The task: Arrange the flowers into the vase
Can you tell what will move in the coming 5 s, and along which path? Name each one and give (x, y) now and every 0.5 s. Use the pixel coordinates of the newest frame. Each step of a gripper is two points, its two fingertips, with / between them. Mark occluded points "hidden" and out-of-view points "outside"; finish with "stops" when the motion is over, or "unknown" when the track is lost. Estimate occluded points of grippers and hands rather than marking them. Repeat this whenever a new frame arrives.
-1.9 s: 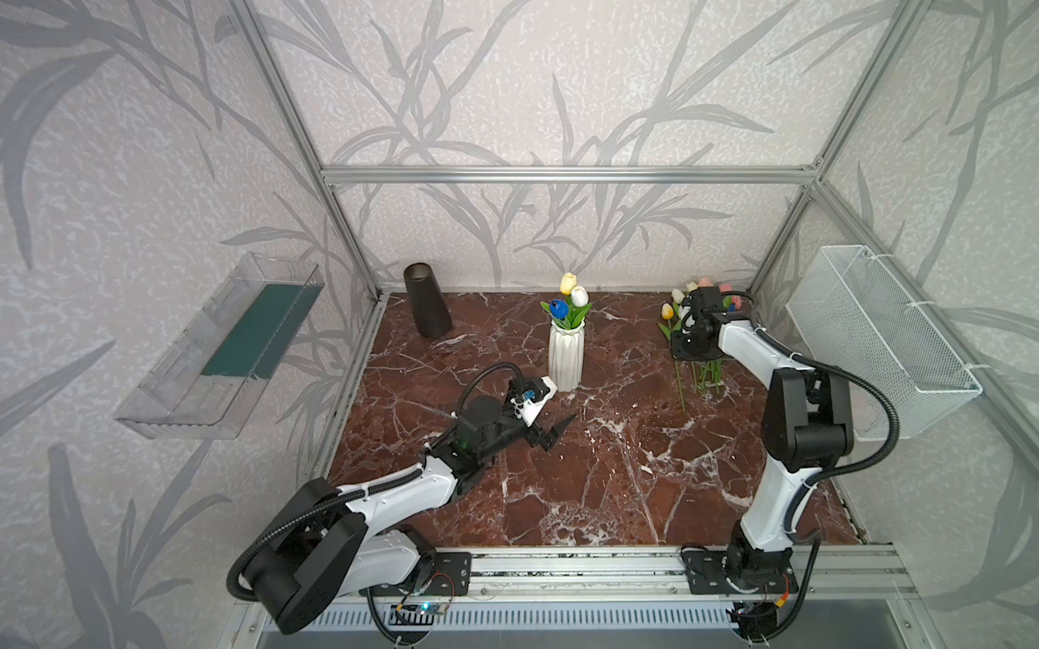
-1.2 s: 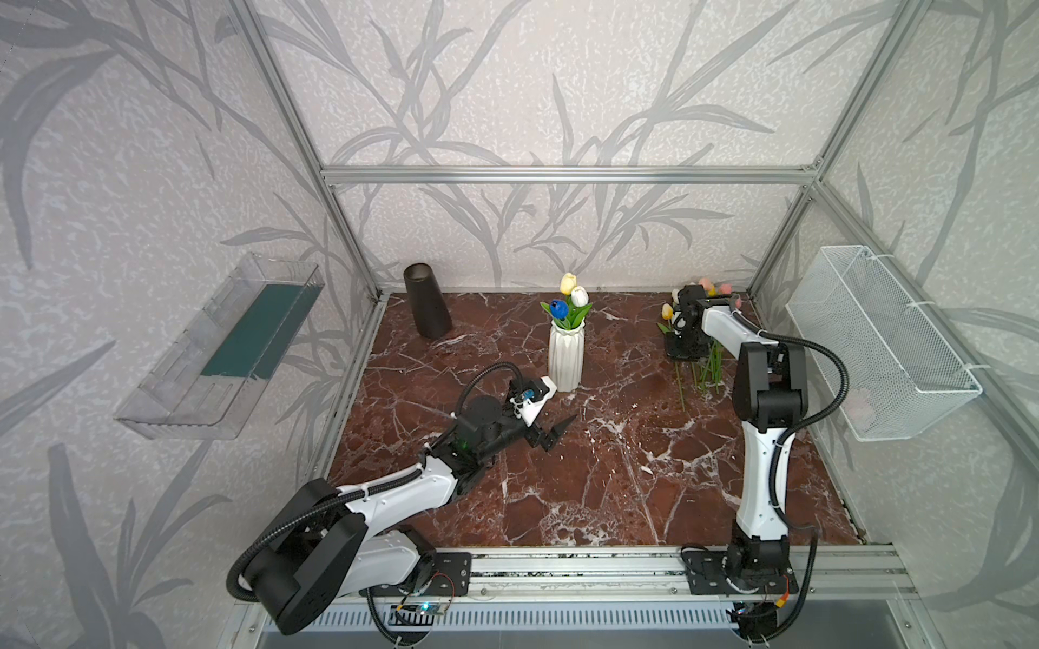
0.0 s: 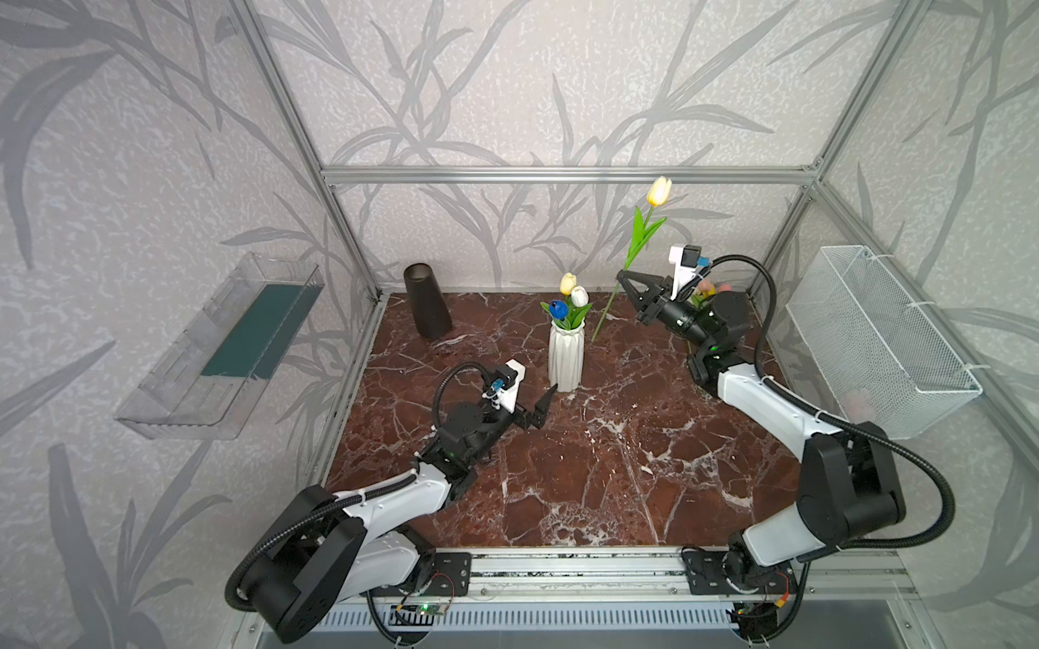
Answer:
yellow tulip: (638, 242) (628, 226) (603, 256) (578, 286) (570, 329) stops
robot's right gripper: (621, 273)/(621, 272) (609, 255)/(610, 255) (592, 270)/(592, 269) (575, 306)/(576, 305) (573, 320)/(581, 308) (579, 310)/(586, 302) (571, 320)/(577, 313) (614, 306)/(628, 296) (680, 313)/(692, 314) (683, 342)/(693, 342) (687, 342)/(691, 342)

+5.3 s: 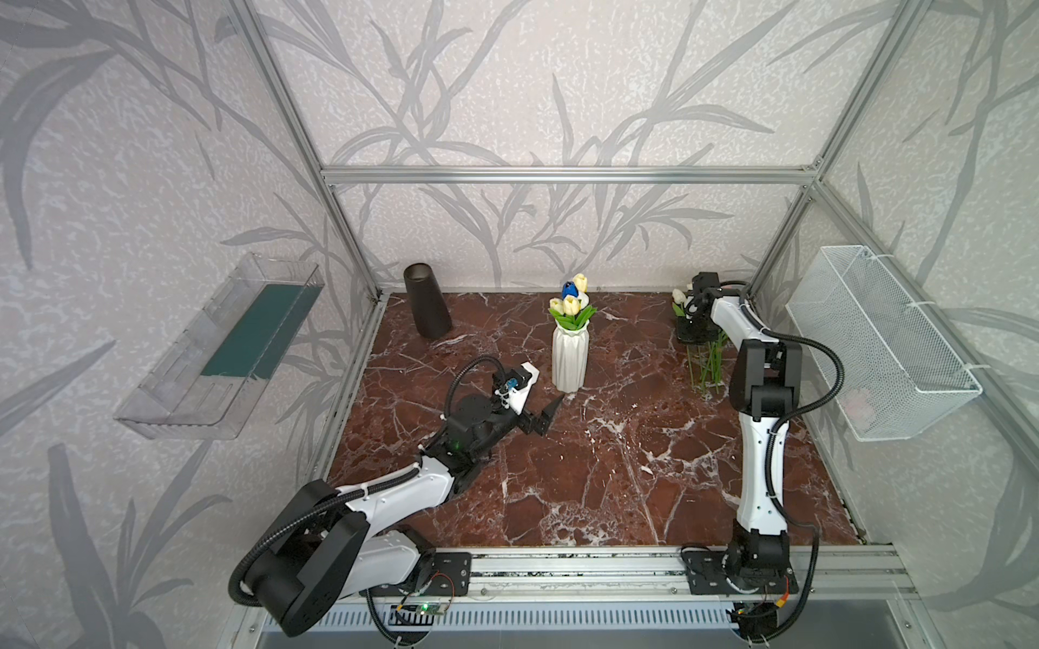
white tulip: (685, 328) (656, 271) (639, 244) (625, 241) (617, 240) (614, 238) (609, 238) (600, 254) (592, 290) (589, 320) (588, 321)
robot's right gripper: (684, 342)/(685, 342) (650, 296)/(651, 296) (621, 272)/(621, 271) (607, 270)/(608, 270) (601, 270)/(602, 270) (598, 268)/(599, 267) (598, 265)/(599, 264) (590, 279)/(591, 278) (583, 305)/(584, 304) (586, 310)/(595, 297) (587, 307)/(590, 303)

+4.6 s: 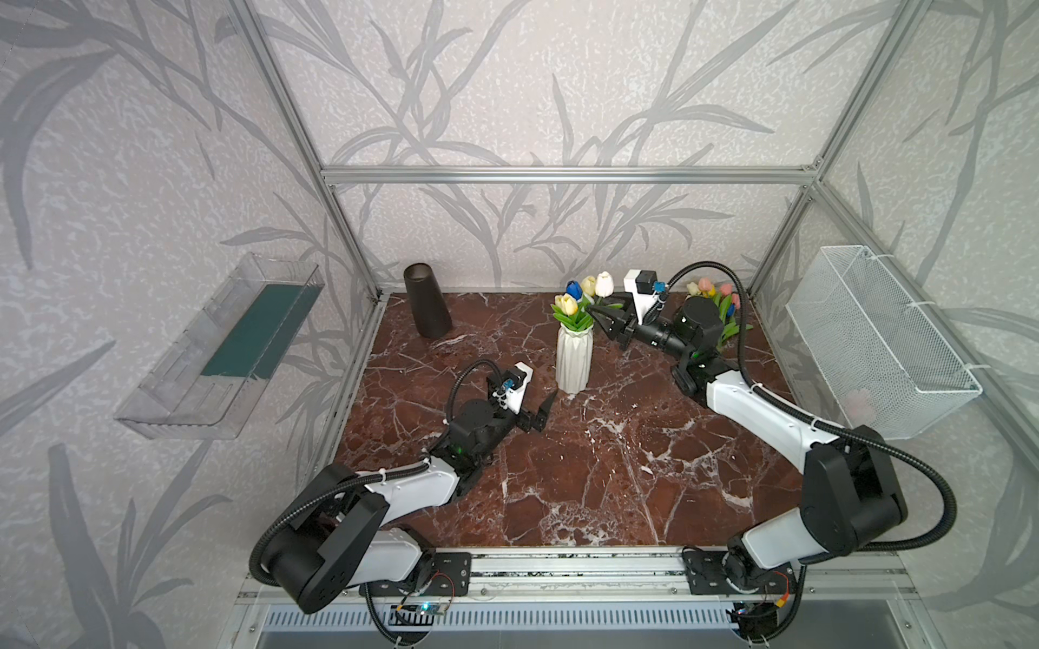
robot's left gripper: (520, 367)/(556, 391) (520, 367)/(556, 390) (521, 366)/(556, 390) (521, 366)/(557, 390) (521, 367)/(557, 391) (521, 367)/(557, 390) (530, 356)/(565, 385) (537, 365)/(570, 392) (549, 336)/(583, 358) (564, 336)/(591, 353) (569, 327)/(594, 345)
robot's right gripper: (587, 307)/(595, 295) (585, 309)/(588, 306) (580, 311)/(581, 309) (571, 297)/(572, 295) (565, 312)/(567, 309) (568, 315)/(583, 295) (659, 275)/(680, 269) (650, 343)/(662, 344) (642, 337)/(660, 335) (629, 351)/(648, 340) (628, 378)/(649, 360)

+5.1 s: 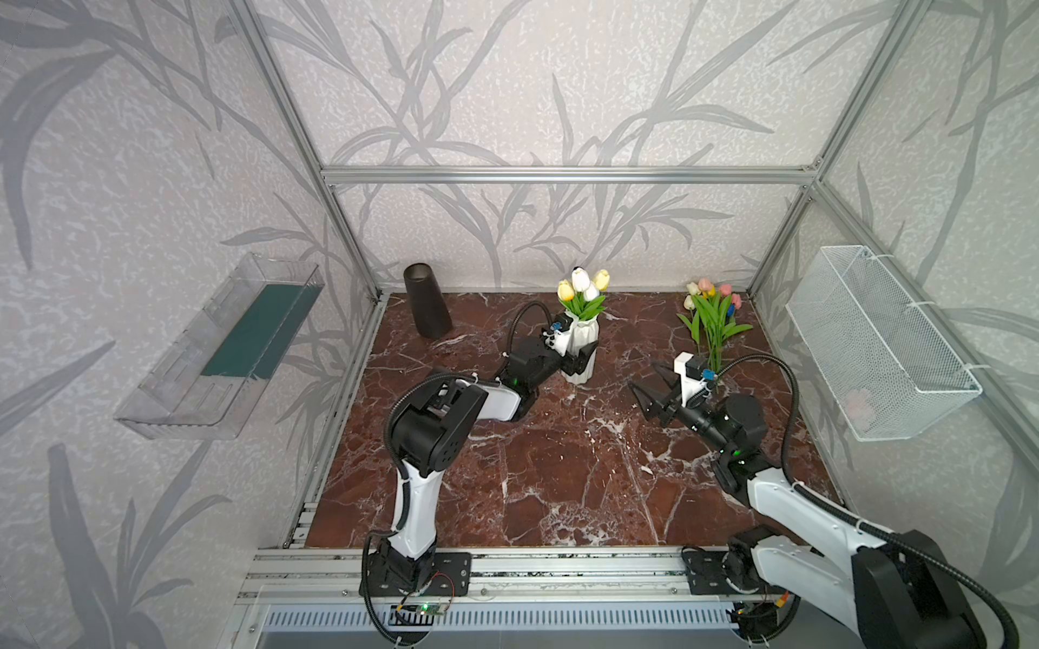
yellow tulip: (573, 320) (560, 268) (568, 260) stops
white tulip: (580, 312) (567, 260) (576, 250) stops
white ribbed vase: (581, 349) (567, 297) (575, 289) stops
robot's left gripper: (570, 322)/(595, 340) (562, 274)/(585, 288) (569, 265)/(591, 278) (568, 261)/(595, 278) (566, 264)/(593, 282) (540, 283)/(571, 301) (418, 289)/(461, 294) (392, 279)/(433, 282) (402, 283)/(440, 286) stops
robot's right gripper: (629, 383)/(650, 364) (634, 388)/(656, 368) (632, 389)/(655, 369) (630, 390)/(653, 371) (632, 388)/(655, 368) (626, 393)/(655, 367) (592, 424)/(616, 391) stops

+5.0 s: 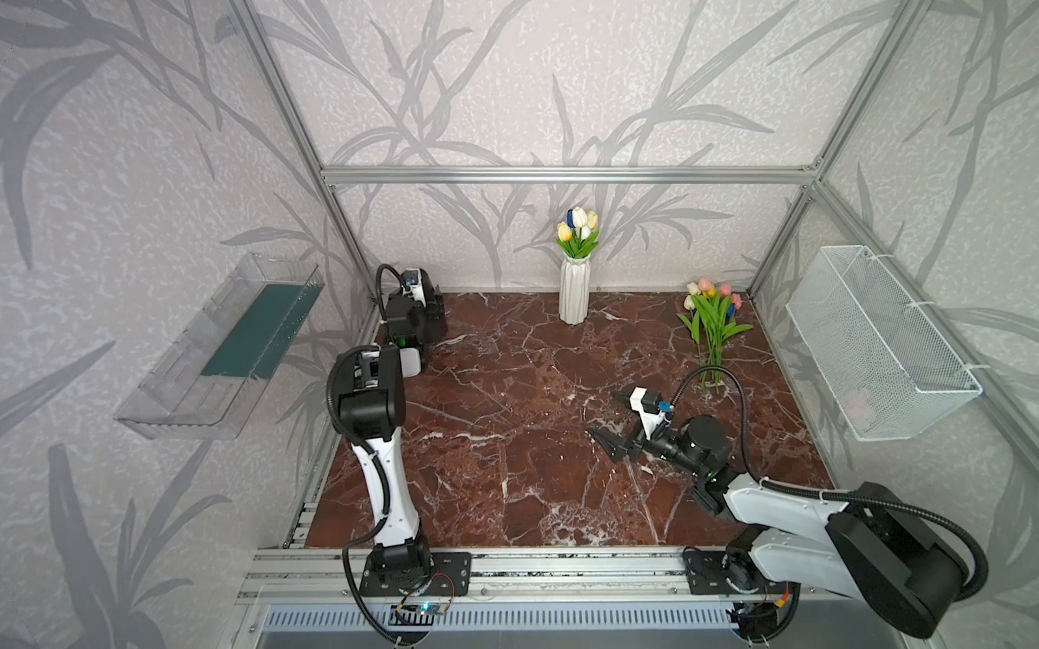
dark brown vase: (424, 307) (485, 346) (550, 378) (563, 386) stops
cream tulip: (695, 333) (695, 333) (695, 333) (695, 333) (695, 333) (695, 333) (687, 335) (669, 341) (668, 323) (634, 289) (600, 292)
robot's left gripper: (407, 286)/(438, 287) (475, 320)/(505, 330) (555, 347)/(579, 369) (565, 357)/(589, 380) (558, 336)/(589, 366) (548, 331)/(582, 367) (530, 370)/(564, 401) (524, 363)/(560, 390) (515, 369)/(553, 393) (504, 360)/(545, 380) (502, 360)/(544, 379)
robot's right gripper: (589, 429)/(610, 395) (598, 381)/(629, 355) (646, 324)/(679, 321) (678, 325)/(710, 328) (694, 329)/(720, 333) (684, 343)/(701, 345) (685, 346)/(701, 348) (674, 352)/(675, 353) (667, 347)/(668, 347) (635, 315)/(636, 314) (579, 298)/(579, 297)

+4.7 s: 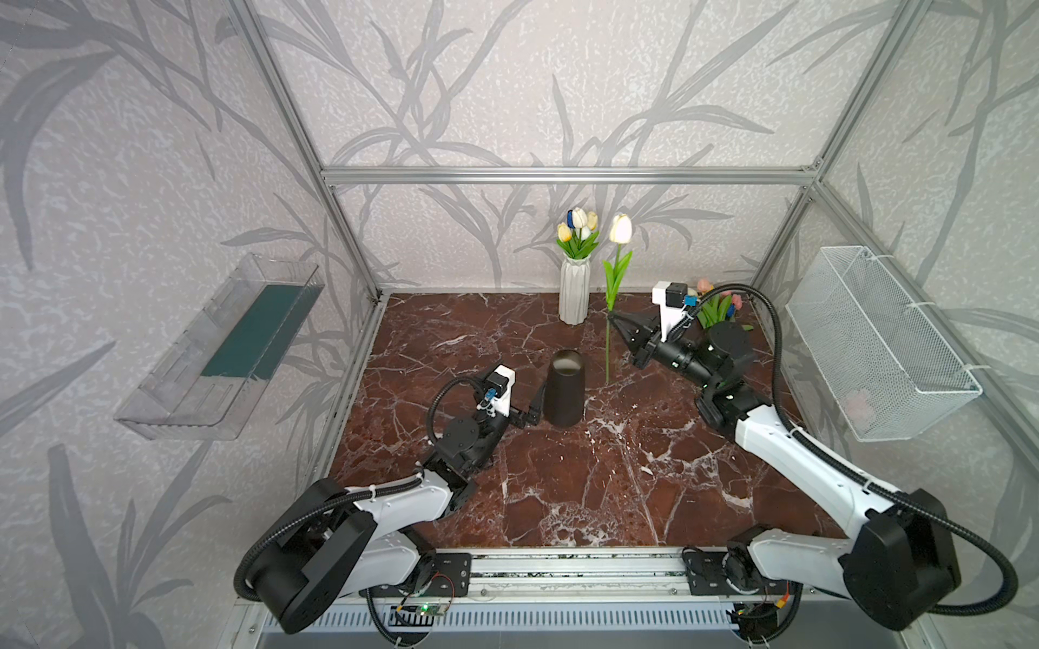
cream tulip: (614, 282) (593, 297) (573, 313) (565, 328) (567, 343) stops
robot's left gripper: (503, 359)/(545, 379) (501, 359)/(543, 379) (505, 364)/(545, 384) (505, 363)/(545, 382) (505, 362)/(545, 382) (513, 360)/(552, 389) (526, 371)/(560, 405) stops
robot's right gripper: (610, 313)/(611, 313) (574, 298)/(575, 297) (566, 335)/(566, 334) (566, 354)/(569, 349) (576, 350)/(583, 342) (675, 304)/(686, 303) (715, 352)/(725, 354) (711, 343)/(723, 346) (712, 343)/(722, 346) (714, 348)/(718, 349) (718, 337)/(722, 338)

